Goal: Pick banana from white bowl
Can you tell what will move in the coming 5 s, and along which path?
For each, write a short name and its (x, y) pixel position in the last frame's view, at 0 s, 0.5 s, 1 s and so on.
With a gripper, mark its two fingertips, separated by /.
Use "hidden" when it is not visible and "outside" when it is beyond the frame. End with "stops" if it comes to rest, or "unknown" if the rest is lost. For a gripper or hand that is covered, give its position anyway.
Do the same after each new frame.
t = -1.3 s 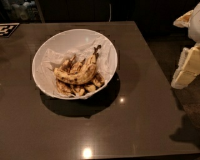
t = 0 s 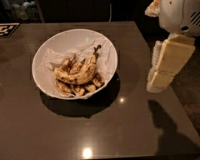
robot gripper: (153, 90)/(147, 13) (154, 90)/(148, 13) (154, 90)/(148, 13) (148, 88)/(140, 14) (131, 83)/(115, 16) (118, 85)/(105, 18) (101, 88)/(90, 23) (89, 89)/(79, 26) (80, 88)/(72, 29) (76, 86)/(71, 35) (76, 85)/(72, 44)

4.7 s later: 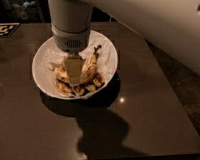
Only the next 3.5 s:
brown-spotted banana: (77, 76) (77, 76) (77, 76) (77, 76) (76, 77) (75, 75) (75, 70) (76, 67)
robot gripper: (75, 85)/(71, 37) (76, 86)/(74, 45) (79, 88)/(77, 51) (80, 91)/(78, 61) (81, 91)/(79, 72) (82, 86)/(82, 73) (86, 82)/(85, 69) (90, 80)/(88, 66)

